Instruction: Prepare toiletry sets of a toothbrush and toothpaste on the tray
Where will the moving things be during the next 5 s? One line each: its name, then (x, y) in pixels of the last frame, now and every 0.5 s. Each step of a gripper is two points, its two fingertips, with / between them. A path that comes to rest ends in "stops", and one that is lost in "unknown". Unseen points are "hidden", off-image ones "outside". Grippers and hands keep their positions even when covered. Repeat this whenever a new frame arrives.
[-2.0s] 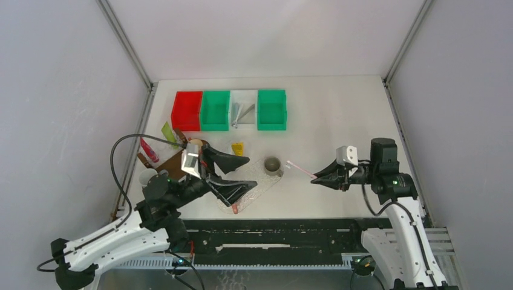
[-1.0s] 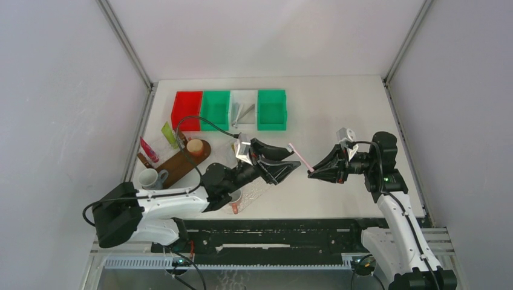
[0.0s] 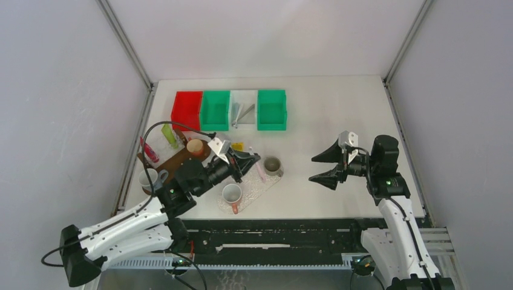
pink toothbrush: (257, 164) (259, 154) (266, 148) (270, 148) (270, 150) (271, 152) (273, 151) stops
robot's left gripper: (259, 155)/(259, 155) (260, 144)/(260, 144) (269, 134)/(269, 134) (272, 138)/(272, 138) (273, 143)/(273, 143) (273, 144)/(274, 145) (272, 144)/(274, 145) (270, 143)/(273, 144) (271, 135)/(278, 138) (272, 140)/(279, 143) (275, 142)/(280, 144)

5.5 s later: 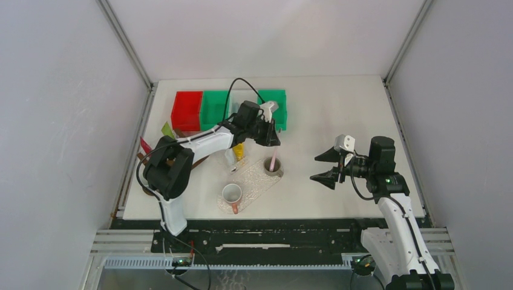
robot's left gripper: (278, 143)/(280, 143) (279, 141)/(279, 141) (278, 143)/(278, 143) (279, 143)/(280, 143) (278, 141)/(280, 142) (266, 126)/(270, 128) (236, 110)/(242, 112) (235, 103)/(242, 106) (237, 112)/(244, 115) (235, 118)/(239, 120) (236, 117)/(236, 117)
robot's right gripper: (310, 176)/(314, 158) (310, 176)/(314, 158) (310, 176)/(314, 158) (310, 176)/(314, 159) (310, 176)/(314, 159) (310, 176)/(314, 159) (301, 156)/(307, 140) (301, 150)/(311, 138) stops

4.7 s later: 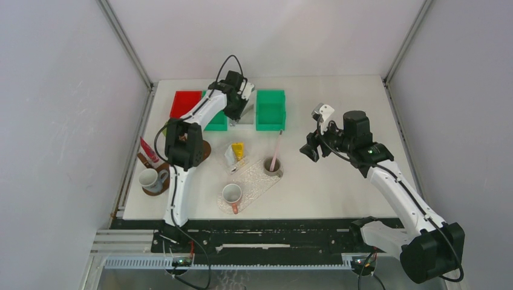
white toothbrush: (236, 113) (236, 111) (237, 93) (251, 102) (280, 168) (286, 185) (287, 190) (290, 189) (295, 170) (294, 152) (294, 151)
robot's left gripper: (235, 120)/(237, 121) (236, 117)/(236, 117) (233, 102)/(233, 102) (246, 117)/(246, 117) (273, 180)/(273, 180) (280, 193)/(280, 193) (282, 196)/(282, 196) (280, 172)/(287, 182) (261, 155)/(272, 172) (273, 150)/(285, 159) (296, 139)/(299, 140)
robot's right gripper: (300, 150)/(311, 138) (300, 150)/(311, 138) (298, 153)/(308, 140) (300, 167)/(303, 148) (305, 190)/(301, 167) (298, 198)/(293, 180) (290, 194)/(288, 188) (294, 190)/(294, 190) (299, 173)/(299, 173) (298, 162)/(298, 162) (298, 160)/(298, 160)

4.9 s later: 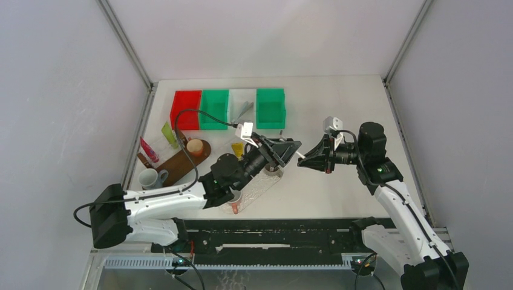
white toothbrush: (294, 150) (291, 156) (253, 171) (228, 174) (227, 178) (229, 180) stops
robot's left gripper: (293, 139)/(299, 142) (292, 144)/(293, 144) (245, 153)/(245, 153) (225, 158)/(226, 158) (228, 164)/(228, 165) (228, 169)/(232, 170) (218, 162)/(232, 165) (220, 129)/(235, 132) (227, 102)/(242, 104) (236, 105)/(246, 108) (235, 115)/(242, 118)
robot's right gripper: (298, 160)/(298, 160) (298, 171)/(298, 158) (299, 173)/(299, 159) (299, 173)/(299, 159) (299, 173)/(299, 159) (299, 173)/(299, 159) (299, 173)/(299, 159) (299, 171)/(300, 157) (303, 148)/(312, 139) (308, 136)/(321, 130) (309, 136)/(321, 130)

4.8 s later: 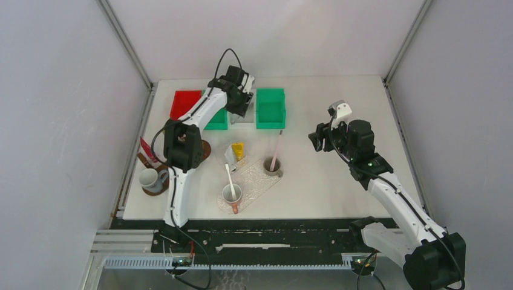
light blue toothbrush: (240, 112) (239, 111) (238, 103) (241, 95) (269, 125) (282, 159) (287, 177) (288, 182) (289, 185) (288, 186) (287, 179)
robot's left gripper: (235, 113)/(244, 116) (237, 118)/(239, 119) (237, 114)/(237, 114) (232, 99)/(232, 99) (265, 135)/(265, 135) (274, 171)/(274, 171) (279, 186)/(279, 186) (280, 191)/(280, 191) (281, 193)/(281, 193) (280, 185)/(284, 189) (266, 163)/(276, 180)
robot's right gripper: (309, 135)/(321, 130) (309, 136)/(321, 130) (308, 136)/(321, 130) (300, 153)/(309, 142) (301, 174)/(303, 157) (305, 189)/(303, 168) (304, 190)/(302, 171) (302, 186)/(300, 171) (300, 183)/(299, 177) (300, 185)/(300, 185) (300, 183)/(300, 183)

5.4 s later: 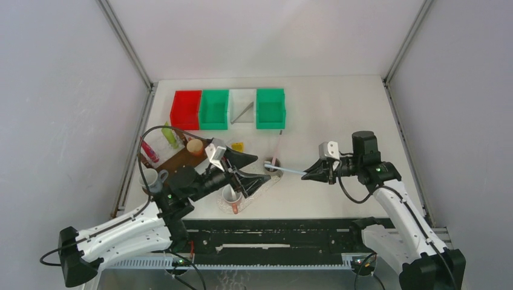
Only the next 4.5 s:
light blue toothbrush: (287, 170) (288, 167) (288, 164) (289, 162) (269, 157) (243, 151) (215, 142) (186, 133) stops
robot's left gripper: (258, 157)/(270, 175) (265, 155)/(273, 164) (279, 154)/(284, 158) (286, 153)/(287, 153) (266, 142)/(266, 142) (229, 140)/(230, 140) (199, 126)/(200, 126) (185, 125)/(185, 125) (183, 128)/(184, 128) (184, 132)/(185, 132)
robot's right gripper: (301, 174)/(301, 174) (301, 169)/(301, 169) (301, 168)/(301, 168) (300, 170)/(300, 169) (301, 178)/(300, 162) stops

